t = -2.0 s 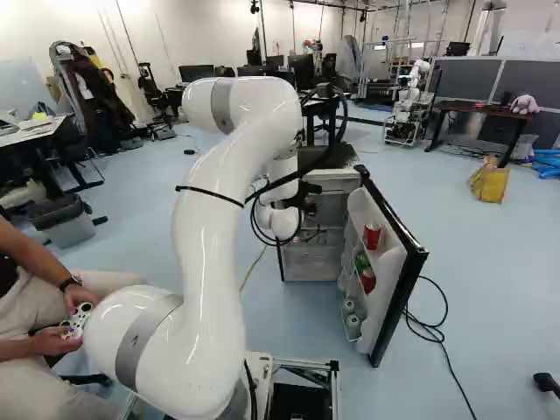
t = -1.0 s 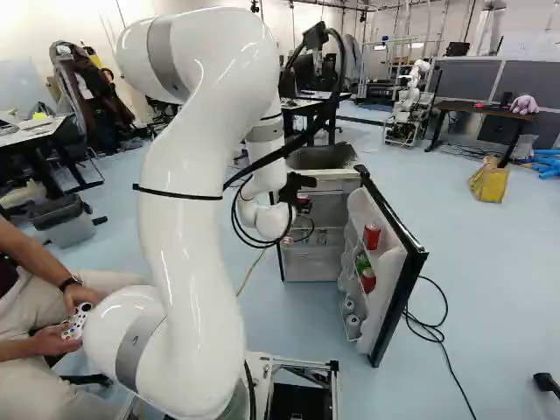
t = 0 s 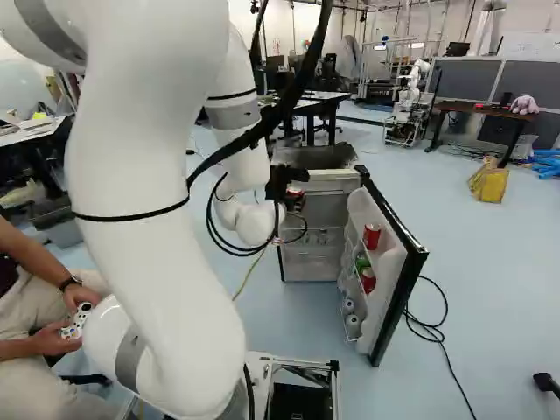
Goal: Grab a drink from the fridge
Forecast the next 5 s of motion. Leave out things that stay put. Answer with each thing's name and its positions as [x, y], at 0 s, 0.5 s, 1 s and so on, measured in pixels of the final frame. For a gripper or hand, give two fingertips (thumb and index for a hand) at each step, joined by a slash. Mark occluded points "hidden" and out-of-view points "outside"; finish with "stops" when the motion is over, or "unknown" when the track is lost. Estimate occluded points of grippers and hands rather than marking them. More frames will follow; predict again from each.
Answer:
red soda can: [294, 200] [293, 198] [292, 191] [292, 182] [293, 177] [294, 174] [295, 172] [297, 170] [299, 169] stops
robot gripper: [286, 200]/[303, 200] [285, 198]/[301, 198] [284, 191]/[301, 191] [284, 182]/[301, 182] [285, 177]/[301, 177] [286, 173]/[302, 173] [287, 171]/[303, 171] [289, 168]/[305, 168] [291, 166]/[307, 166] [292, 164]/[309, 164] [294, 162]/[310, 162]

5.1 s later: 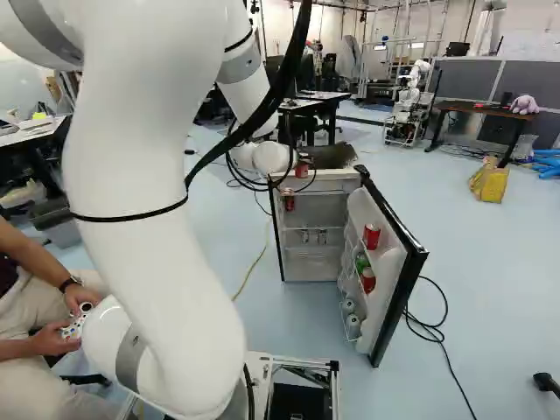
red soda can: [302, 165] [303, 165] [304, 158] [305, 153] [306, 150] [306, 149] [306, 153] stops
robot gripper: [294, 162]/[311, 162] [295, 161]/[312, 161] [296, 155]/[313, 155] [297, 150]/[313, 150] [298, 146]/[314, 146] [298, 145]/[314, 145] [298, 149]/[314, 149] [297, 151]/[316, 151] [292, 151]/[321, 151] [288, 152]/[323, 152] [285, 154]/[322, 154]
human hand on the left: [72, 322]/[81, 340] [71, 322]/[81, 340] [71, 323]/[81, 340] [72, 324]/[81, 340] [73, 324]/[81, 340] [72, 324]/[81, 340] [71, 329]/[81, 340] [70, 333]/[81, 340] [71, 333]/[81, 340] [71, 333]/[81, 340] [73, 328]/[81, 340]

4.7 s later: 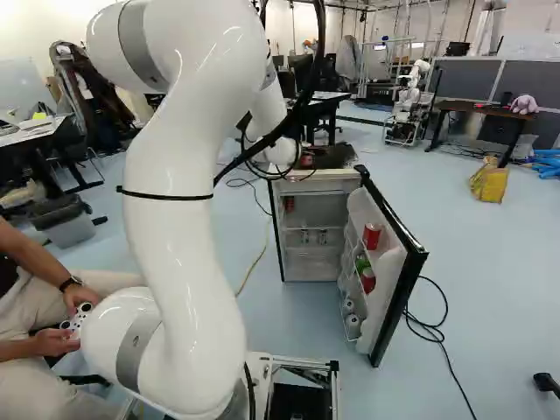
robot gripper: [287, 153]/[323, 153] [284, 155]/[322, 155] [287, 154]/[326, 155] [292, 154]/[333, 157] [306, 156]/[347, 163] [317, 159]/[358, 173] [328, 162]/[367, 182] [338, 164]/[376, 189] [346, 167]/[383, 197] [356, 171]/[390, 205] [368, 173]/[400, 208]
human hand on the left: [72, 333]/[81, 340] [74, 325]/[81, 340] [70, 323]/[82, 340] [67, 321]/[84, 339] [67, 321]/[85, 337] [68, 321]/[85, 337] [67, 322]/[84, 339] [64, 324]/[81, 342] [65, 324]/[81, 341] [69, 321]/[83, 339] [72, 318]/[86, 336]

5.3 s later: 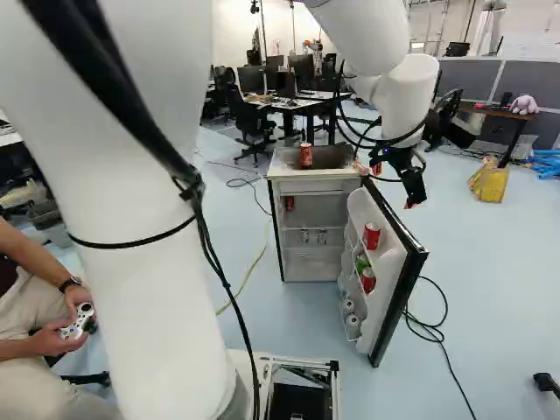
black mini fridge door: [382, 262] [382, 262] [382, 262] [382, 262] [382, 262] [382, 262] [377, 263] [370, 264] [364, 265] [349, 264] [339, 262]
robot gripper: [376, 171]/[407, 207] [384, 172]/[412, 208] [391, 180]/[414, 217] [398, 187]/[415, 225] [404, 193]/[421, 232] [402, 196]/[418, 234] [395, 198]/[410, 237] [388, 199]/[402, 240] [381, 200]/[394, 243] [370, 204]/[382, 246] [360, 207]/[373, 245]

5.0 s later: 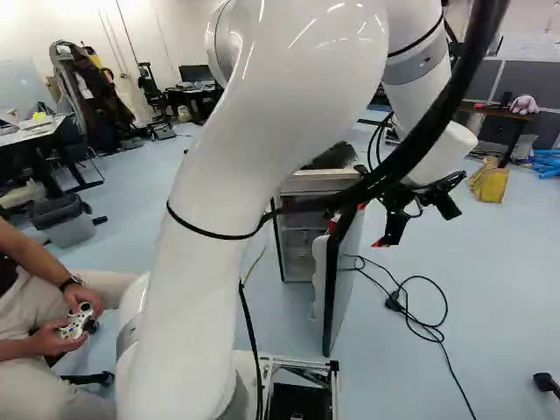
black mini fridge door: [339, 262] [333, 258] [330, 255] [328, 254] [325, 250] [322, 248] stops
robot gripper: [360, 207]/[373, 245] [350, 206]/[364, 244] [341, 205]/[353, 242] [333, 204]/[345, 241] [326, 204]/[340, 240] [324, 209]/[342, 243] [329, 220]/[353, 254] [337, 229]/[370, 253] [344, 237]/[386, 252] [347, 237]/[393, 242] [341, 231]/[385, 226]

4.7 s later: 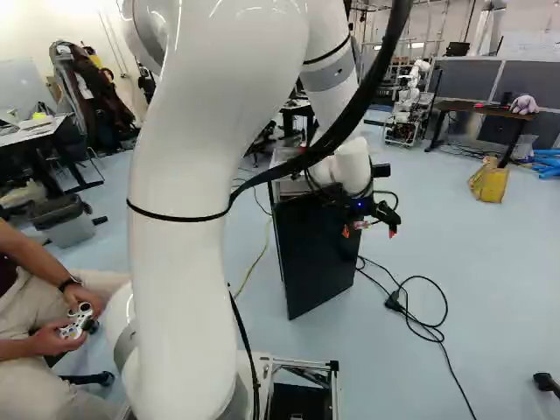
black mini fridge door: [319, 245] [319, 245] [319, 245] [319, 245] [319, 245] [319, 245] [319, 244] [318, 243] [318, 240] [318, 237] [317, 233]
robot gripper: [346, 234]/[391, 236] [339, 229]/[382, 220] [331, 225]/[370, 210] [323, 220]/[359, 201] [319, 220]/[354, 199] [318, 218]/[352, 198] [316, 216]/[349, 196] [314, 214]/[346, 193] [312, 212]/[343, 191] [310, 209]/[340, 188] [308, 208]/[338, 187]

